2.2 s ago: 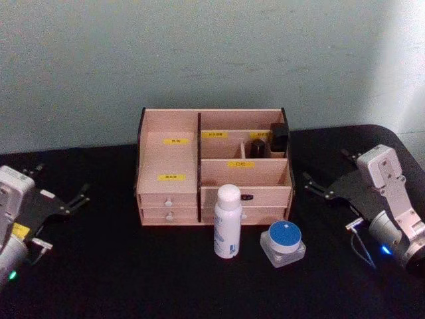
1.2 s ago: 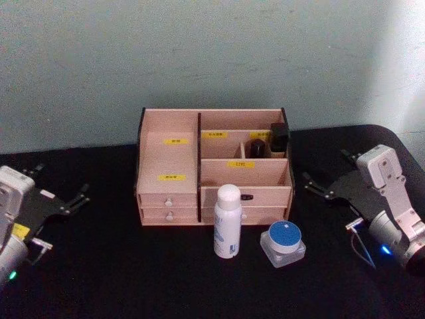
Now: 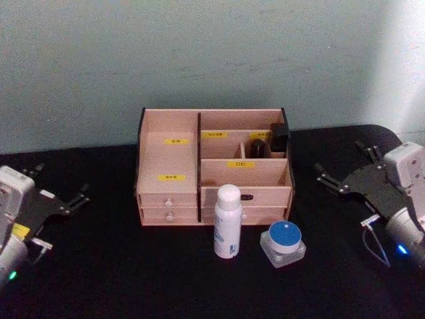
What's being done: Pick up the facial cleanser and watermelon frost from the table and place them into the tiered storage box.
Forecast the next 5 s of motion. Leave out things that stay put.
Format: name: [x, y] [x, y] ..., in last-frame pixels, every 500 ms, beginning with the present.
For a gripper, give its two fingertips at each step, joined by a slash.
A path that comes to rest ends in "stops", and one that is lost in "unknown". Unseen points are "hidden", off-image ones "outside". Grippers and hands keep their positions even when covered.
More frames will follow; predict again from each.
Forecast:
robot's right gripper: [319, 166]/[357, 144] [308, 184]/[343, 155] [273, 231]/[299, 193] [253, 246]/[275, 207] [237, 240]/[257, 204] [224, 232]/[245, 199] [216, 226]/[237, 194] [213, 228]/[234, 197] [214, 231]/[234, 200] [214, 231]/[235, 200] [217, 225]/[230, 205]

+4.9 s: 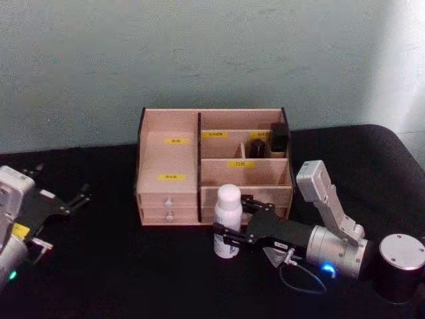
white spray bottle: [228, 221] [228, 220] [232, 214] [237, 178] [237, 144] [234, 123] [232, 119] [231, 120] [228, 127] [227, 132] [226, 136]
robot's right gripper: [216, 226]/[231, 203] [217, 224]/[230, 205] [220, 224]/[231, 205] [227, 184]/[239, 166] [227, 137]/[242, 122] [223, 120]/[239, 107] [221, 115]/[237, 103] [220, 118]/[236, 106] [217, 127]/[232, 115] [215, 134]/[230, 122] [215, 137]/[230, 125]

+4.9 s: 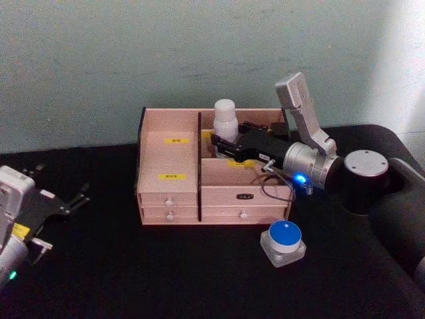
robot's right gripper: [215, 137]/[230, 125] [215, 137]/[230, 125] [211, 141]/[236, 121] [215, 134]/[241, 113] [235, 142]/[261, 119] [259, 186]/[284, 158] [274, 222]/[299, 193] [276, 238]/[299, 209] [277, 248]/[299, 218] stops

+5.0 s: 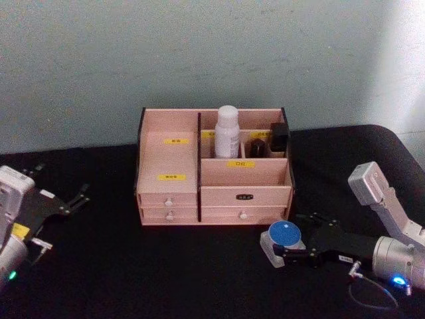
robot's right gripper: [276, 248]/[298, 219] [277, 243]/[299, 215] [275, 246]/[296, 217] [272, 247]/[293, 219] [271, 247]/[292, 220] [270, 248]/[291, 221] [271, 248]/[293, 220] [271, 247]/[293, 220] [273, 245]/[290, 222] stops

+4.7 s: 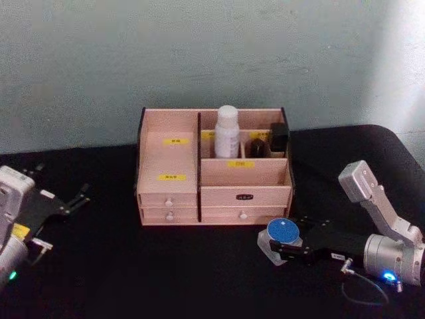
clear cream jar with blue lid: [280, 241] [280, 242] [276, 240] [268, 236] [238, 217] [215, 191] [196, 172] [182, 162] [173, 154] [174, 157] [175, 158]
robot's right gripper: [274, 243]/[289, 223] [274, 243]/[289, 223] [272, 243]/[286, 221] [263, 239]/[277, 216] [234, 222]/[247, 197] [209, 194]/[223, 171] [190, 174]/[205, 152] [171, 160]/[187, 141] [164, 154]/[181, 136] [165, 156]/[182, 139] [166, 156]/[183, 140]

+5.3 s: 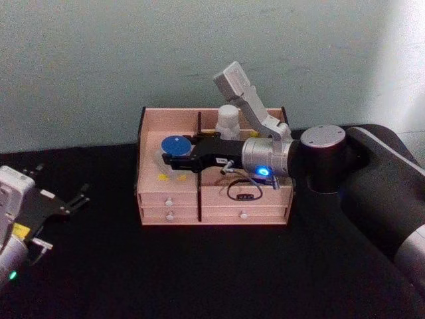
robot's right gripper: [166, 157]/[183, 140] [165, 159]/[185, 139] [164, 160]/[187, 137] [172, 153]/[195, 126] [212, 186]/[232, 154] [294, 169]/[324, 145] [330, 154]/[371, 143] [326, 171]/[365, 161] stops

